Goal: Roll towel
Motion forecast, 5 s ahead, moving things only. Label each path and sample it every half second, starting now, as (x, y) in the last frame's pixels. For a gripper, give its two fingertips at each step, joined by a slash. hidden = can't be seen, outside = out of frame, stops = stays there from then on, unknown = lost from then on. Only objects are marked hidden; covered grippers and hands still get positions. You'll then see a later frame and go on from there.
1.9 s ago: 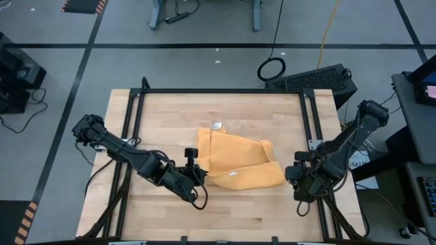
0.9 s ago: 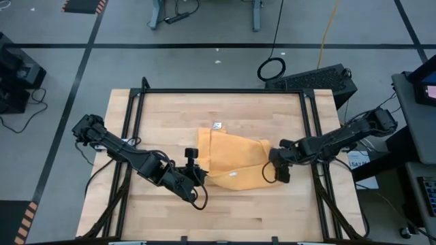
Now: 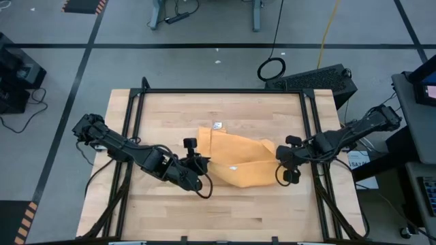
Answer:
orange towel: (238, 159) (239, 159) (239, 150) (235, 125) (233, 76) (232, 76) (232, 88) (233, 120) (232, 139) (232, 156) (232, 165)
robot's left gripper: (210, 158)/(210, 158) (210, 161)/(210, 161) (217, 140)/(217, 141) (207, 73)/(207, 74) (173, 12)/(174, 13) (165, 13)/(165, 14) (169, 54)/(169, 55) (169, 105)/(168, 106) (184, 144)/(184, 145) (190, 185)/(190, 186) (192, 211)/(192, 212)
robot's right gripper: (280, 165)/(280, 163) (285, 170)/(285, 169) (278, 145)/(278, 145) (288, 81)/(288, 81) (301, 18)/(301, 18) (298, 24)/(299, 24) (300, 58)/(300, 57) (295, 89)/(295, 89) (285, 126)/(285, 126) (279, 169)/(279, 169) (274, 191)/(274, 190)

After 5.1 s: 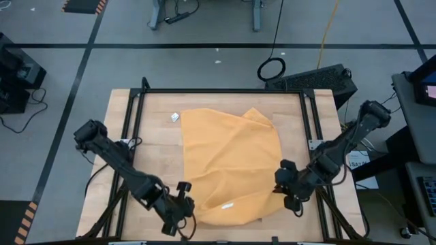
orange towel: (232, 166) (232, 164) (232, 164) (232, 164) (232, 165) (232, 165) (232, 163) (232, 160) (232, 157) (234, 160) (236, 169)
robot's left gripper: (192, 213)/(192, 213) (199, 199)/(199, 199) (206, 191)/(206, 192) (214, 198)/(214, 199) (215, 195)/(215, 195) (222, 200)/(222, 201) (225, 201)/(225, 201) (228, 200)/(228, 201) (230, 178)/(230, 179) (229, 181)/(229, 182) (226, 214)/(226, 215)
robot's right gripper: (273, 191)/(273, 191) (266, 180)/(266, 179) (258, 180)/(258, 180) (252, 186)/(252, 186) (251, 187)/(251, 187) (248, 190)/(248, 190) (251, 202)/(252, 202) (262, 219)/(262, 219) (269, 178)/(269, 178) (274, 183)/(275, 183) (293, 217)/(293, 217)

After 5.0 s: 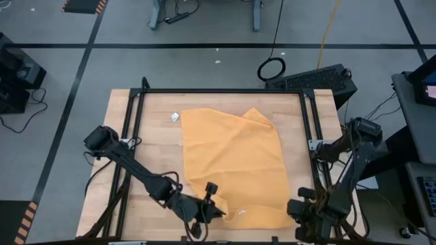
robot's left gripper: (226, 214)/(226, 215) (226, 215)/(226, 215) (226, 216)/(225, 216) (220, 209)/(218, 220) (216, 146)/(218, 154) (209, 113)/(210, 120) (202, 114)/(205, 119) (202, 126)/(205, 131) (201, 127)/(204, 133) (202, 130)/(204, 136) (182, 121)/(185, 127)
robot's right gripper: (293, 217)/(293, 217) (296, 227)/(297, 221) (281, 203)/(285, 194) (250, 180)/(253, 175) (250, 177)/(252, 175) (251, 164)/(252, 162) (260, 130)/(261, 128) (258, 107)/(260, 105) (251, 110)/(252, 109) (253, 110)/(254, 109) (254, 105)/(255, 104)

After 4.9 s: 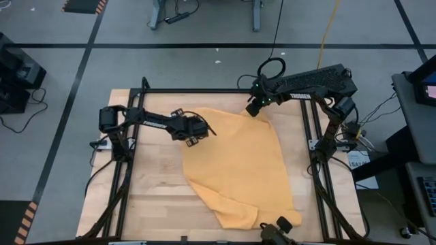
orange towel: (238, 169) (238, 169) (238, 169) (237, 167) (237, 167) (237, 167) (237, 167) (238, 163) (238, 159) (238, 156) (237, 154)
robot's left gripper: (184, 121)/(187, 127) (180, 124)/(184, 129) (182, 124)/(185, 130) (180, 127)/(183, 133) (180, 130)/(183, 136) (187, 129)/(190, 135) (188, 129)/(192, 135) (186, 129)/(189, 134) (180, 128)/(184, 133) (177, 117)/(182, 122) (178, 110)/(183, 114)
robot's right gripper: (253, 104)/(255, 103) (255, 107)/(256, 106) (253, 109)/(254, 108) (252, 104)/(254, 102) (252, 105)/(253, 103) (250, 105)/(253, 101) (250, 105)/(252, 104) (251, 97)/(251, 96) (258, 89)/(258, 89) (256, 86)/(256, 86) (256, 85)/(256, 85)

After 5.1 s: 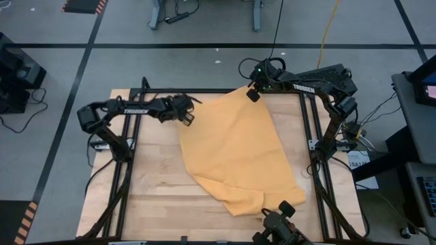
orange towel: (237, 154) (237, 154) (237, 153) (235, 149) (233, 145) stops
robot's left gripper: (176, 109)/(182, 112) (170, 107)/(176, 109) (173, 109)/(177, 110) (174, 108)/(174, 108) (175, 97)/(176, 97) (172, 92)/(172, 92) (173, 91)/(181, 95) (205, 120)/(211, 129) (219, 159)/(223, 170) (234, 177)/(235, 188) (244, 174)/(245, 183)
robot's right gripper: (256, 85)/(256, 85) (256, 86)/(257, 86) (256, 86)/(256, 86) (256, 86)/(256, 86) (254, 79)/(254, 79) (260, 84)/(263, 82) (255, 115)/(259, 110) (253, 149)/(256, 143) (256, 166)/(257, 160) (264, 181)/(263, 175) (265, 185)/(265, 178)

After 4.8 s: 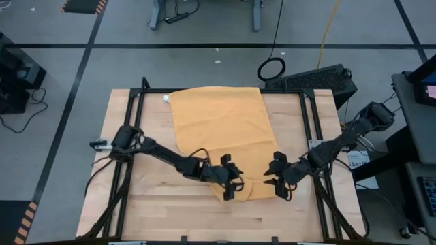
robot's left gripper: (244, 173)/(245, 183) (240, 177)/(242, 189) (232, 183)/(232, 187) (231, 192)/(231, 193) (220, 201)/(220, 206) (197, 207)/(200, 216) (208, 195)/(212, 204) (210, 203)/(213, 211) (218, 203)/(220, 212) (224, 199)/(224, 209) (225, 204)/(223, 212)
robot's right gripper: (264, 183)/(264, 176) (265, 184)/(265, 178) (260, 187)/(260, 180) (258, 188)/(258, 181) (258, 188)/(258, 181) (264, 198)/(263, 191) (264, 197)/(263, 191) (273, 205)/(273, 199) (279, 210)/(279, 204) (278, 207)/(278, 201) (277, 207)/(276, 201)

